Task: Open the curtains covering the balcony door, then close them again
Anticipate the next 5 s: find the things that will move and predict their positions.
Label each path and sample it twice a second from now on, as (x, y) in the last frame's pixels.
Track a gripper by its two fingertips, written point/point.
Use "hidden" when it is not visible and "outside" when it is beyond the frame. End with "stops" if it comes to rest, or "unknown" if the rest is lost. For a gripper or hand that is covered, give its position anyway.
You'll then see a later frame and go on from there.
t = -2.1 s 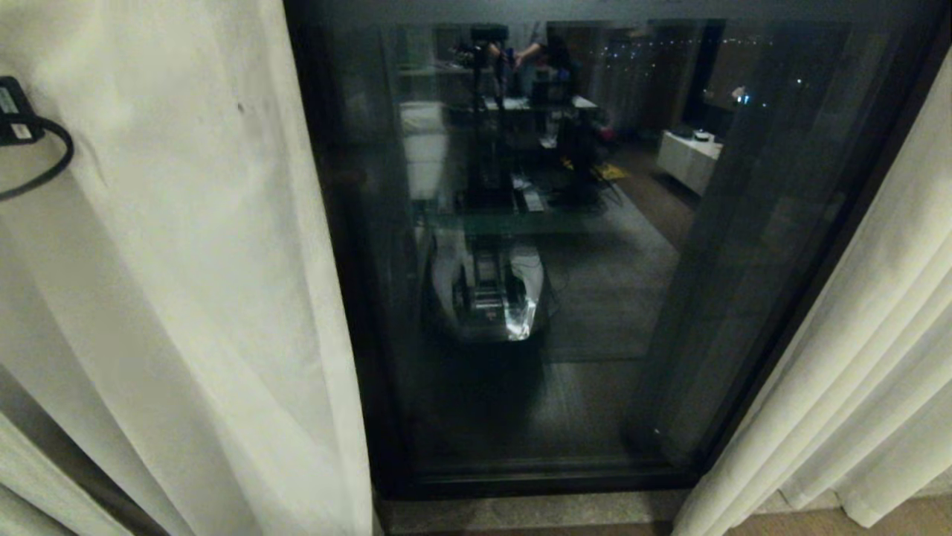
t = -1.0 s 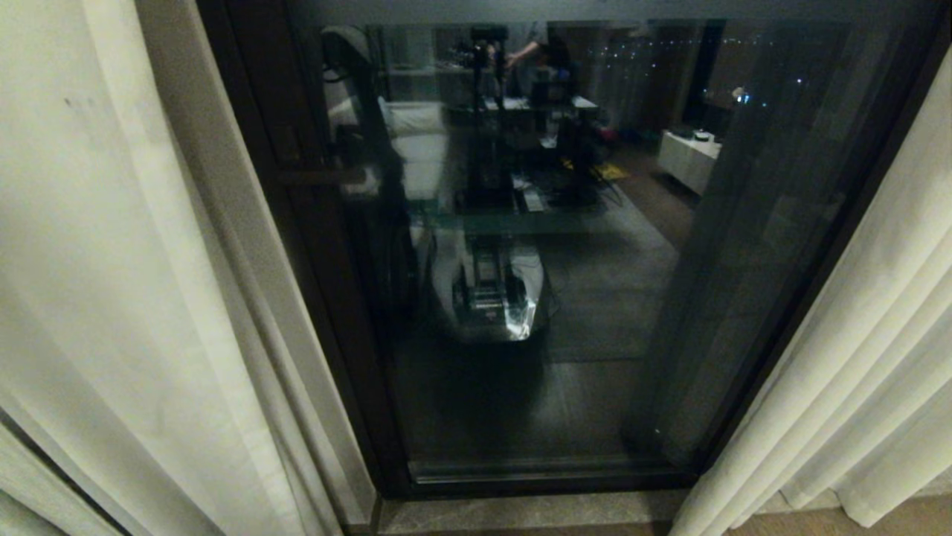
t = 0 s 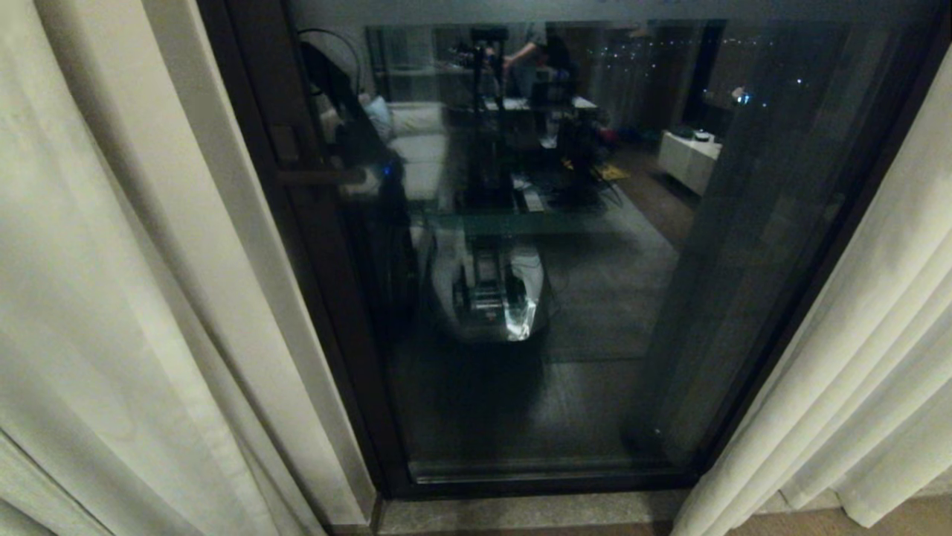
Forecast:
left gripper: outside outside outside outside outside outside outside outside (27, 395)/(33, 402) (60, 478)/(67, 487) (83, 508)/(92, 518)

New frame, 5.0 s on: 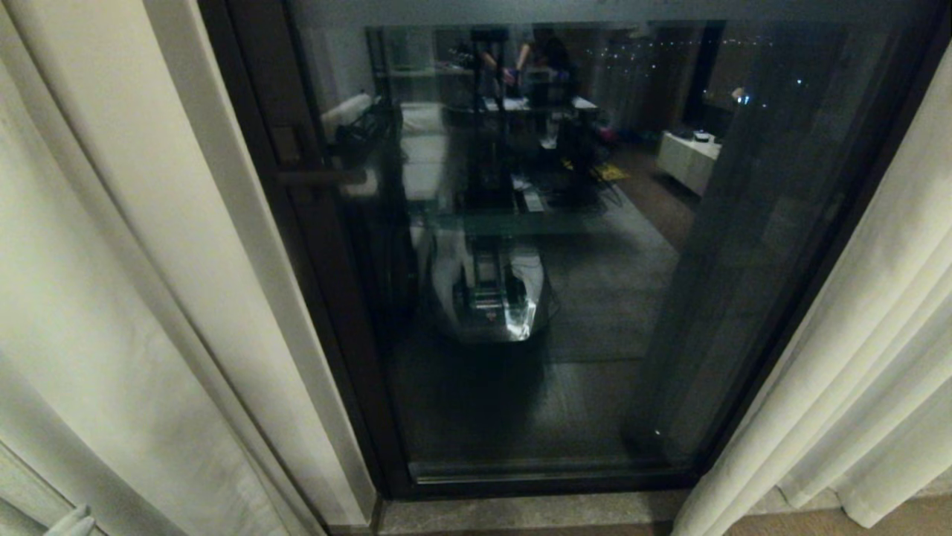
white curtain: (97, 335) (97, 335) (97, 335) (97, 335) (97, 335) (97, 335) (92, 345) (81, 373) (72, 399) (68, 411) (67, 414)
white curtain: (869, 372) (869, 372) (869, 372) (869, 372) (869, 372) (869, 372) (862, 354) (842, 311) (817, 288) (806, 281) (803, 280)
left gripper: (83, 508)/(92, 518) (43, 523)/(53, 532) outside outside outside outside outside outside outside outside outside

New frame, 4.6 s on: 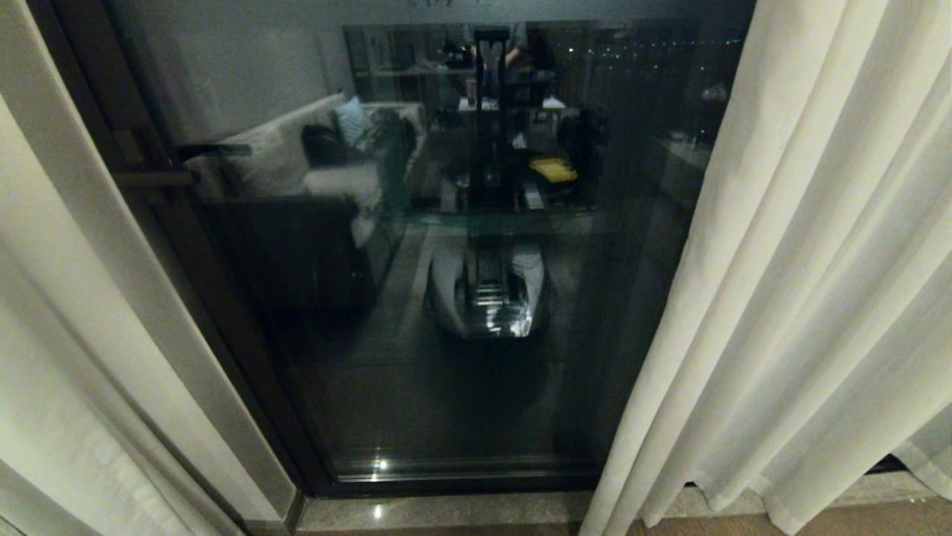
right gripper: outside outside outside outside outside outside (900, 225)/(916, 216) (833, 182)/(903, 166) (809, 149)/(901, 126) (786, 135)/(877, 113) (765, 120)/(851, 103)

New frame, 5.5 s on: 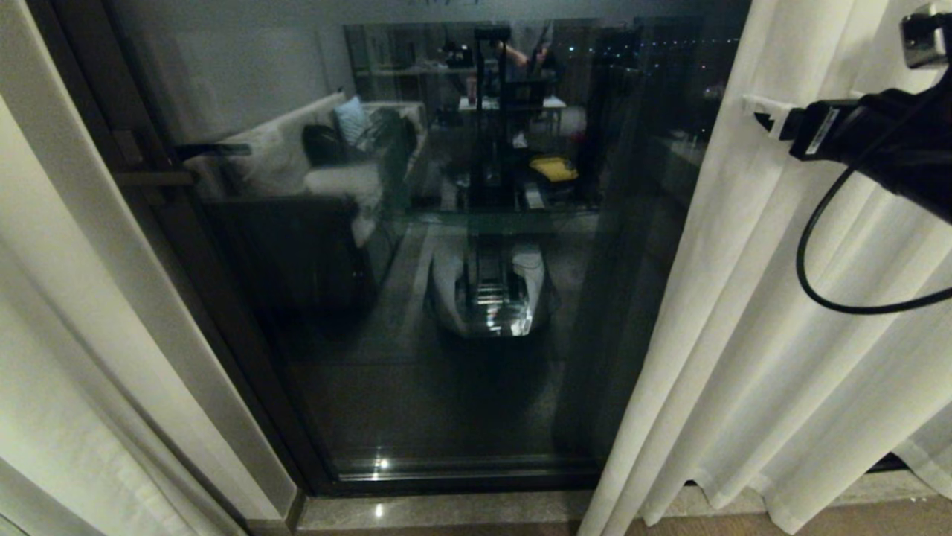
right gripper: (744, 104)/(823, 92) (716, 110)/(730, 105) (699, 101)/(705, 95) (695, 89)/(701, 83) (719, 83)/(725, 77) (762, 79)/(768, 73) (775, 74)/(781, 68) (787, 69)/(793, 64) (797, 66)/(803, 60) stops

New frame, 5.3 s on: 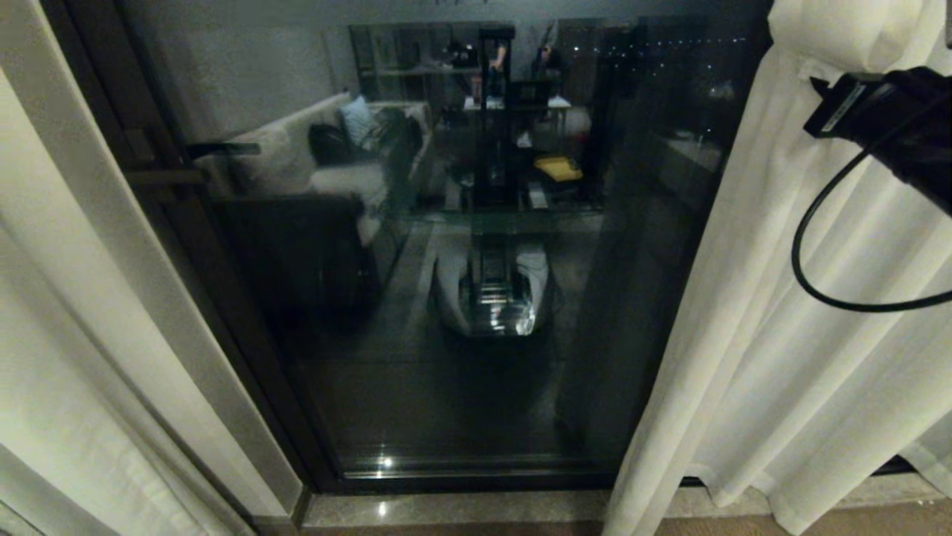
white curtain: (70, 411) (66, 425) (60, 441) (53, 455) (45, 469) (37, 481) (29, 492) (22, 499) (14, 505) (9, 509) hidden
white curtain: (811, 280) (797, 280) (786, 279) (775, 275) (763, 272) (750, 270) (738, 270) (728, 270) (720, 269) (710, 268) (698, 267)
right gripper: (797, 70)/(803, 64) (798, 66)/(804, 60) (797, 63)/(803, 57) (796, 60)/(802, 55) (798, 61)/(804, 55) (805, 59)/(811, 53) (814, 58)/(820, 52) (817, 60)/(823, 54) (822, 59)/(828, 53) (829, 56)/(835, 50) (822, 58)/(828, 52)

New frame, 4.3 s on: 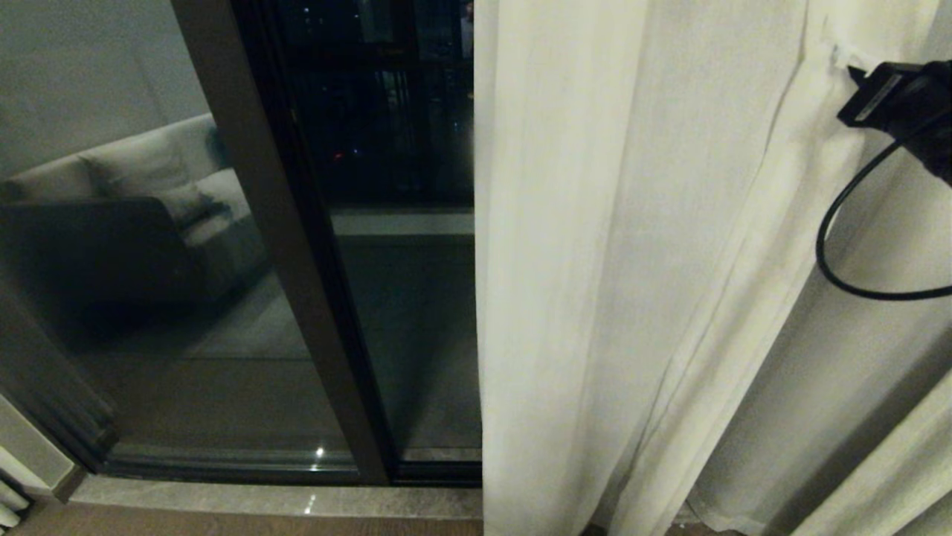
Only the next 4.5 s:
white curtain: (714, 268) (702, 267) (694, 266) (693, 266) (701, 266) (713, 267) (718, 269) (732, 272) (753, 277) (774, 285)
right gripper: (831, 55)/(837, 49) (824, 57)/(830, 51) (820, 59)/(826, 53) (823, 61)/(829, 55) (821, 63)/(827, 57) (826, 59)/(832, 53) (895, 42)/(901, 36) outside outside outside

